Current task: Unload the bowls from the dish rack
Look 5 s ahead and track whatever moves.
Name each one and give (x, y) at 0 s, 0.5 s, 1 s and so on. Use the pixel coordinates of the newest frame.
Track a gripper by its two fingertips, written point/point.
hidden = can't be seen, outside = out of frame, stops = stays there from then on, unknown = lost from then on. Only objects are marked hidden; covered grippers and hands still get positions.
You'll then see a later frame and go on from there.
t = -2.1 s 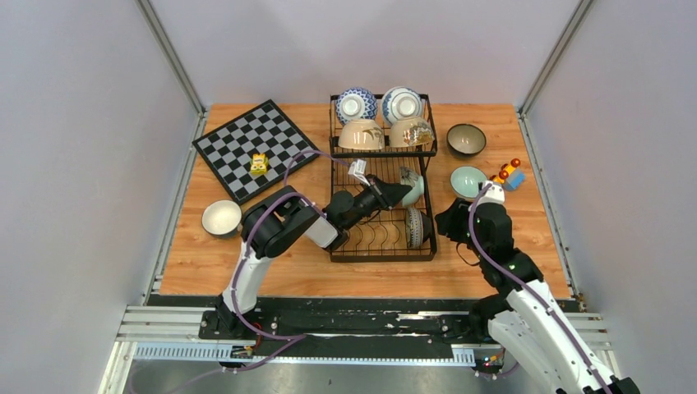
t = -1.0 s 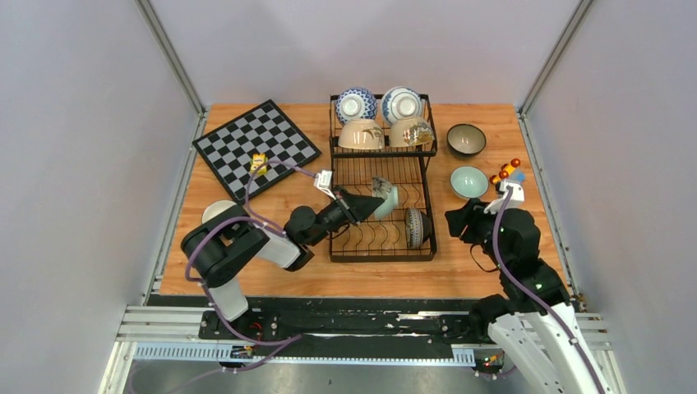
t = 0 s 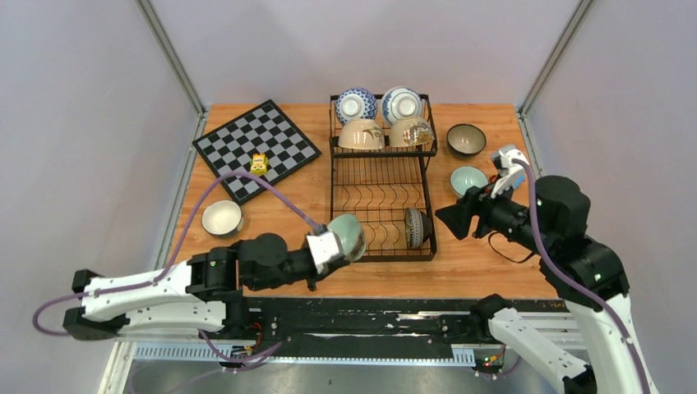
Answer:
pale green flower-painted bowl: (346, 237) (360, 268) (365, 269) (365, 271) (367, 266) (421, 233) (473, 214) (488, 215) (494, 211) stops
robot's left gripper: (350, 261)/(350, 261) (355, 292)/(355, 292) (356, 290)/(356, 291) (357, 293)/(357, 293) (358, 284)/(354, 297) (332, 245)/(348, 281) (336, 250)/(366, 274) (336, 256)/(366, 277) (328, 258)/(358, 278) stops
robot's right gripper: (435, 210)/(455, 200) (415, 241)/(430, 228) (381, 261)/(396, 247) (375, 255)/(384, 247) (379, 252)/(379, 252) (440, 209)/(440, 209) (493, 232)/(493, 232) (507, 230)/(507, 230) (508, 226)/(508, 226) (506, 229)/(508, 232) (514, 206)/(526, 225)

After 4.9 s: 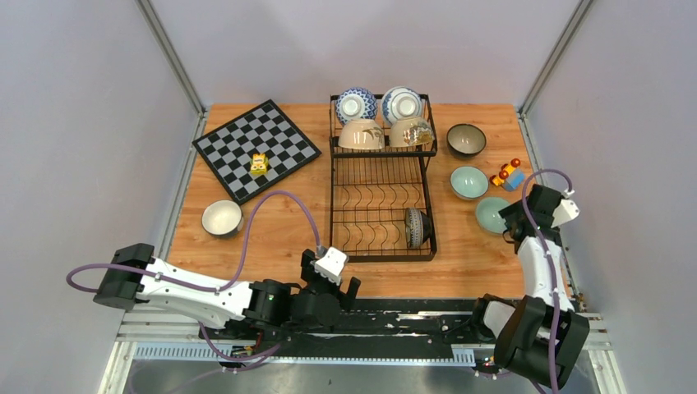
light teal bowl: (468, 182) (468, 182) (468, 182) (468, 182) (468, 179) (471, 168) (479, 174) (486, 190) (494, 207) (497, 212) (497, 212)
robot's right gripper: (508, 214)/(520, 233) (510, 167)/(520, 177) (487, 177)/(499, 186) (482, 179)/(490, 184) (482, 184)/(485, 186) (484, 181)/(484, 181) (510, 182)/(510, 182) (511, 223)/(512, 223) stops

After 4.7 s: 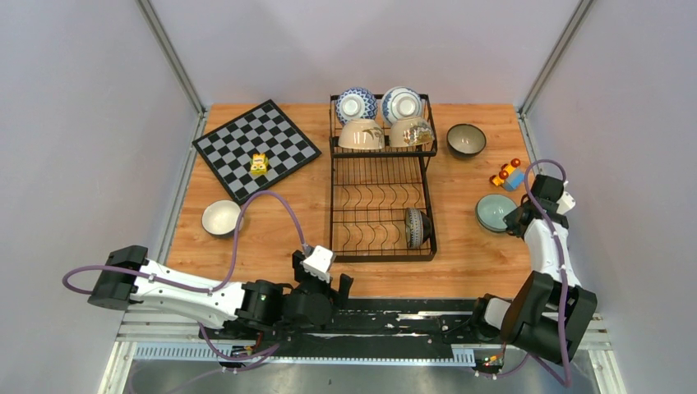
pale green flower-painted bowl: (497, 216) (497, 216) (497, 216) (497, 216) (497, 216) (497, 216) (497, 216) (496, 215) (495, 213) (488, 204) (479, 191)
light teal bowl: (497, 212) (497, 212) (497, 212) (497, 212) (497, 212) (497, 212) (497, 212) (496, 212) (495, 210) (488, 200) (479, 187)
robot's left gripper: (322, 261)/(352, 276) (322, 261)/(352, 276) (322, 260)/(353, 276) (325, 260)/(355, 276) (325, 260)/(355, 277) (324, 260)/(354, 276) (322, 260)/(352, 277) (319, 261)/(349, 277) (317, 261)/(347, 277) (314, 261)/(344, 277) (304, 261)/(335, 275)
robot's right gripper: (512, 226)/(512, 226) (508, 219)/(514, 226) (516, 213)/(524, 222) (519, 222)/(521, 224) (517, 224)/(518, 225) (508, 203)/(528, 226) (496, 213)/(511, 242) (493, 213)/(504, 241) (490, 211)/(498, 232) (482, 202)/(489, 220) (477, 183)/(483, 200)

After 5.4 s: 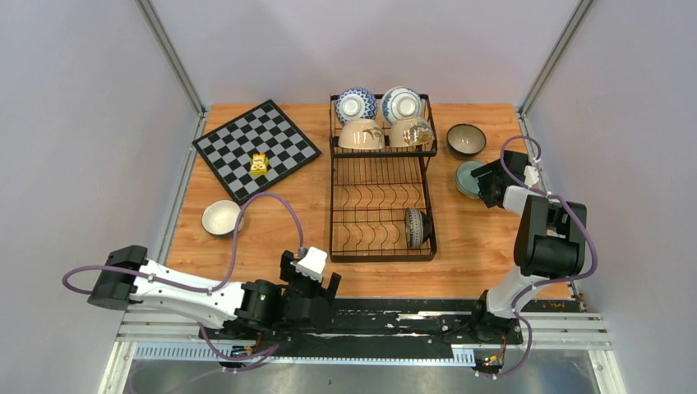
robot's left gripper: (305, 259)/(336, 273) (309, 258)/(340, 273) (327, 246)/(359, 261) (369, 227)/(395, 240) (395, 229)/(412, 234) (409, 232)/(421, 233) (421, 232)/(426, 232) (425, 228)/(426, 228) stops
robot's right gripper: (473, 174)/(481, 193) (483, 159)/(498, 178) (440, 169)/(458, 175) (435, 215)/(454, 221) (434, 225)/(452, 231) (435, 226)/(453, 232) (435, 227)/(452, 232) (436, 227)/(454, 232) (437, 232)/(457, 238) (436, 227)/(455, 233) (435, 226)/(455, 231)

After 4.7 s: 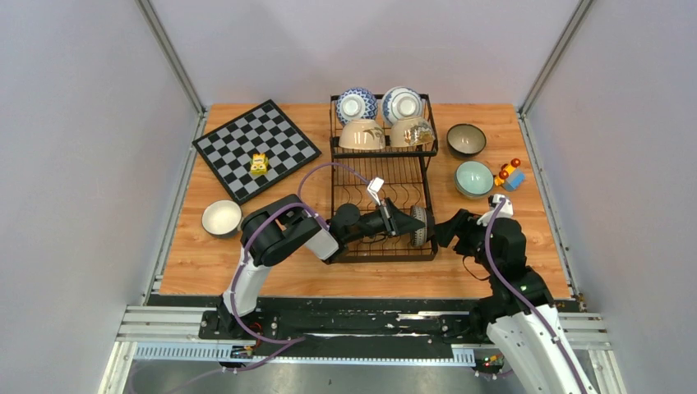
robot's left gripper: (425, 225)/(425, 224) (422, 225)/(422, 225) (419, 226)/(419, 226) (419, 225)/(419, 225) (424, 232)/(425, 233) (422, 232)/(423, 233) (421, 232)/(422, 233) (423, 230)/(423, 230) (419, 232)/(421, 232) (413, 232)/(419, 235) (391, 226)/(397, 236)
robot's right gripper: (435, 226)/(456, 231) (440, 227)/(457, 232) (438, 236)/(455, 242) (434, 244)/(446, 249) (435, 247)/(439, 248) (437, 247)/(437, 247) (435, 247)/(436, 247) (434, 247)/(446, 251) (436, 246)/(451, 252) stops

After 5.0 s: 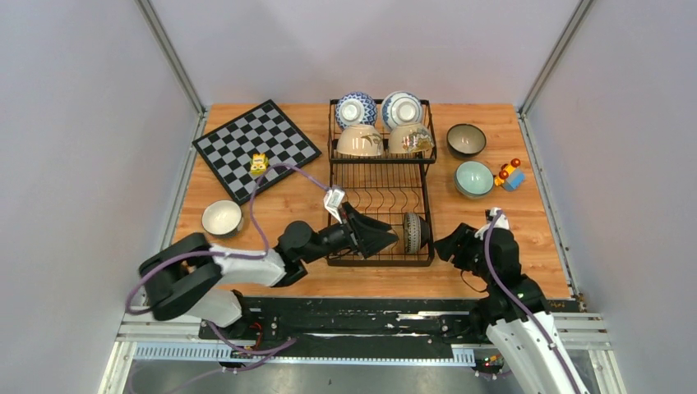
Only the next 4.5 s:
black wire dish rack: (381, 183) (381, 183) (381, 183) (386, 182) (401, 179) (412, 176) stops
dark patterned bowl: (416, 233) (416, 233) (416, 233) (421, 231) (436, 227) (445, 224) stops
blue lattice-patterned bowl: (356, 111) (356, 111) (356, 111) (360, 110) (375, 107) (386, 104) stops
white and blue floral bowl: (402, 110) (402, 110) (402, 110) (406, 109) (421, 106) (431, 103) stops
beige bowl: (360, 140) (360, 140) (360, 140) (365, 139) (381, 136) (393, 134) stops
tan leaf-painted bowl: (411, 139) (411, 139) (411, 139) (415, 138) (431, 134) (443, 132) stops
robot's left gripper: (392, 227)/(398, 236) (333, 230)/(351, 236) (308, 238)/(333, 241) (332, 234)/(336, 235) (352, 229)/(356, 229) (360, 234)/(376, 235) (329, 203)/(354, 202) (335, 164)/(357, 171) (349, 150)/(366, 157) (359, 145)/(367, 148)
robot's right gripper: (436, 243)/(451, 248) (433, 237)/(449, 243) (431, 239)/(446, 244) (433, 240)/(448, 246) (446, 222)/(463, 226) (438, 232)/(459, 229) (446, 229)/(468, 228) (440, 238)/(459, 238) stops

